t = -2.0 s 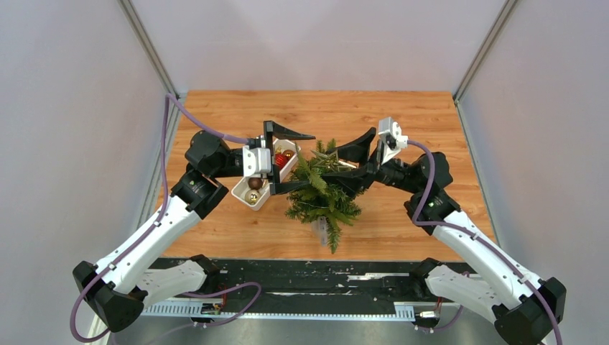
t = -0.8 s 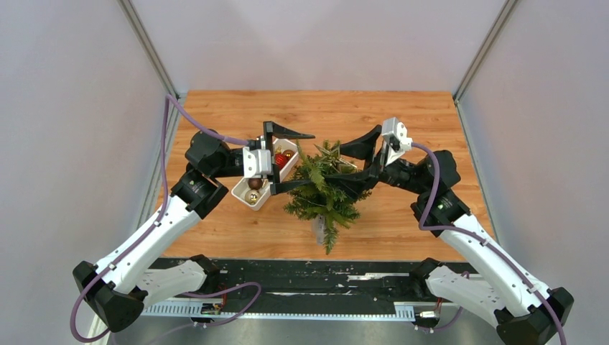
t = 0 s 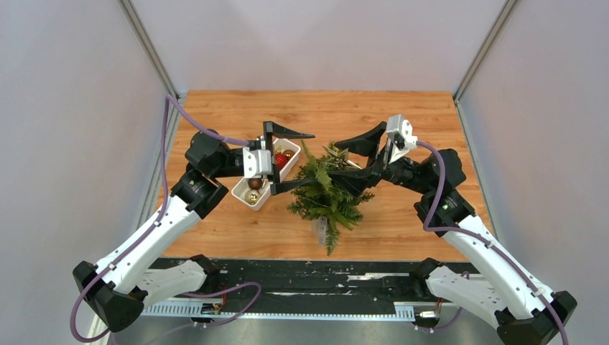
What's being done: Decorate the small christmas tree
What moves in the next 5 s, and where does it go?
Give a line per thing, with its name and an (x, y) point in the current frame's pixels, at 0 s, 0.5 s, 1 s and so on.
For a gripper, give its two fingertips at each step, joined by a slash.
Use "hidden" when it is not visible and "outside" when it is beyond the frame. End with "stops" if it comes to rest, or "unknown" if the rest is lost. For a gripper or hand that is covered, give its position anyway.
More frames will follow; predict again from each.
robot's left gripper: (314, 137)/(317, 177) (314, 137)/(317, 177) (313, 137)/(316, 177) (306, 139)/(311, 179) (279, 142)/(291, 182) (246, 134)/(268, 157) (249, 129)/(261, 148) (275, 142)/(269, 167) (283, 148)/(274, 170) (282, 154)/(273, 172) (284, 160)/(277, 174)
robot's right gripper: (325, 172)/(334, 144) (325, 171)/(334, 142) (329, 165)/(338, 134) (326, 153)/(335, 121) (344, 121)/(358, 88) (356, 70)/(382, 57) (387, 76)/(415, 73) (372, 109)/(397, 108) (373, 113)/(397, 112) stops

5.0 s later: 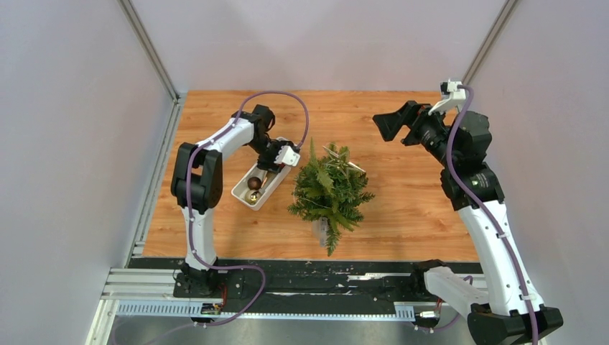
red ball ornament: hidden (280, 127) (265, 89) (247, 75) (240, 71) (241, 61) (242, 53) (246, 57) (254, 74) (271, 114) (253, 130)
robot's left gripper: (284, 160)/(277, 174) (285, 141)/(280, 157) (271, 86)/(281, 99) (240, 69)/(254, 70) (238, 50)/(248, 59) (239, 35)/(244, 52) (255, 38)/(260, 53) (259, 41)/(263, 56) (259, 50)/(267, 70) (238, 59)/(255, 93) (228, 104)/(250, 146)
robot's right gripper: (375, 116)/(399, 115) (376, 116)/(401, 115) (386, 107)/(412, 103) (382, 91)/(400, 71) (279, 124)/(289, 98) (255, 105)/(268, 74) (244, 98)/(251, 79) (248, 87)/(248, 86) (260, 87)/(261, 86) (277, 78)/(278, 77) (251, 97)/(252, 96)

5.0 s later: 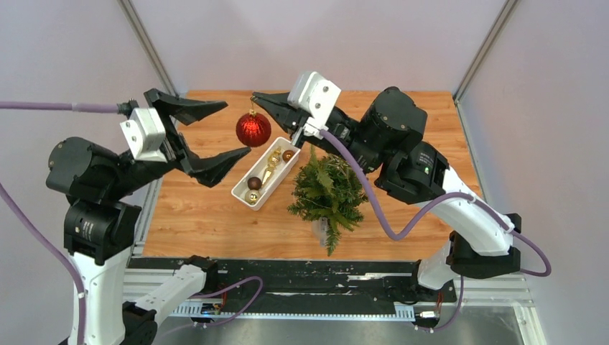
red ball ornament: (253, 130) (247, 139) (239, 145) (237, 148) (243, 154) (251, 166) hidden hidden (289, 173) hidden hidden
robot's left gripper: (228, 102)/(251, 143) (241, 119)/(260, 156) (249, 123)/(264, 155) (251, 124)/(263, 154) (253, 128)/(263, 153) (259, 146)/(267, 171) (280, 176)/(279, 202) (284, 163)/(282, 189) (304, 164)/(304, 191) (306, 166)/(307, 192) (301, 167)/(300, 192)
robot's right gripper: (252, 96)/(253, 95) (240, 114)/(240, 113) (234, 121)/(234, 120) (234, 124)/(234, 123) (244, 128)/(245, 127) (273, 165)/(286, 118) (319, 138)/(348, 96) (321, 136)/(352, 97) (331, 135)/(363, 98) stops

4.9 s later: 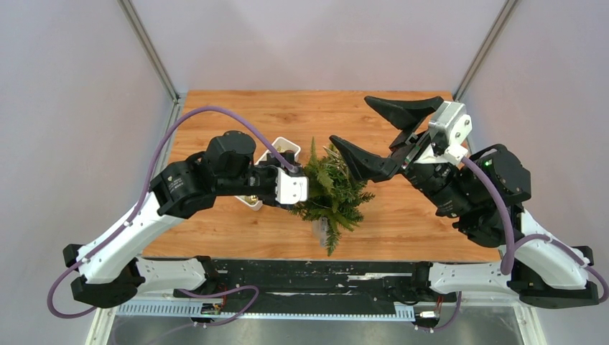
small green christmas tree: (330, 192) (330, 192) (330, 192) (330, 192) (331, 192) (340, 199) (368, 221) (382, 260) (361, 282) (351, 288) (351, 288)
red ball ornament: hidden hidden hidden hidden hidden hidden hidden hidden (283, 153) (265, 152) (250, 158)
robot's left gripper: (301, 167)/(300, 192) (299, 172)/(297, 197) (297, 176)/(295, 201) (293, 162)/(292, 187) (301, 146)/(300, 170) (302, 137)/(303, 163) (298, 154)/(298, 177) (303, 154)/(304, 176) (294, 153)/(297, 176) (263, 139)/(272, 161) (250, 150)/(260, 171)
robot's right gripper: (331, 135)/(363, 98) (331, 138)/(363, 101) (330, 140)/(362, 103) (330, 140)/(362, 103) (331, 141)/(363, 104) (334, 141)/(366, 104) (334, 142)/(366, 105) (381, 160)/(410, 164) (361, 142)/(386, 135) (299, 225)/(321, 206) (283, 231)/(306, 214)

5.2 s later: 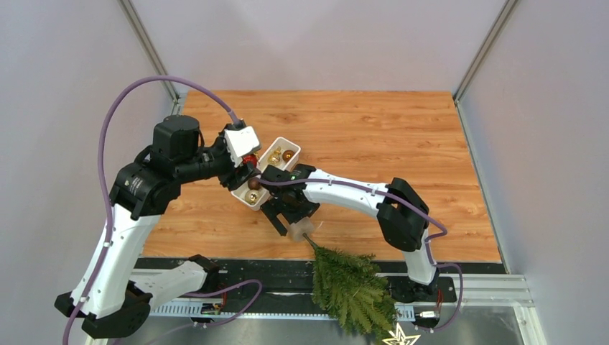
small green christmas tree: (351, 288) (352, 289) (343, 270) (337, 258) (338, 258) stops
red ball ornament: (247, 161) (248, 161) (245, 156) (241, 151) (238, 148) (237, 143) (245, 141) hidden (268, 176) stops
robot's left gripper: (251, 151)/(261, 172) (251, 150)/(261, 172) (247, 145)/(258, 167) (241, 136)/(253, 158) (239, 134)/(251, 156) (233, 127)/(247, 148) (248, 139)/(260, 152) (260, 150)/(272, 162) (262, 148)/(273, 169) (283, 219)/(276, 246) (289, 225)/(287, 242)
robot's right gripper: (285, 234)/(308, 216) (289, 236)/(303, 224) (267, 225)/(278, 210) (261, 241)/(266, 222) (269, 245)/(267, 217) (256, 235)/(254, 202) (298, 196)/(311, 164) (308, 187)/(325, 158) (312, 185)/(330, 156) (329, 168)/(353, 144) (332, 171)/(355, 148)

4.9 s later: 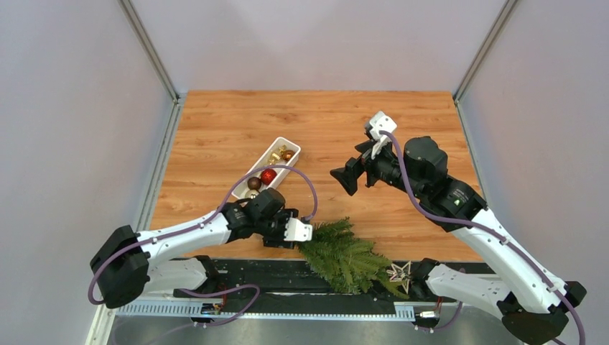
small green christmas tree: (340, 255) (343, 252) (350, 218) (342, 142) (316, 76) (316, 71) (306, 73) (300, 84) (302, 103) (308, 122) (308, 139)
robot's left gripper: (288, 224)/(285, 242) (289, 237)/(289, 237) (292, 223)/(292, 224) (305, 184)/(306, 186) (301, 134)/(303, 136) (304, 134)/(306, 136) (308, 137)/(310, 139) (307, 142)/(309, 144) (301, 146)/(313, 165) (285, 157)/(301, 183) (277, 161)/(293, 186)
robot's right gripper: (331, 171)/(355, 148) (335, 166)/(361, 145) (346, 116)/(377, 95) (372, 81)/(406, 60) (322, 139)/(334, 112) (300, 118)/(320, 105) (288, 102)/(308, 94) (285, 107)/(293, 102) (291, 136)/(298, 129) (309, 140)/(316, 133) (307, 163)/(312, 157)

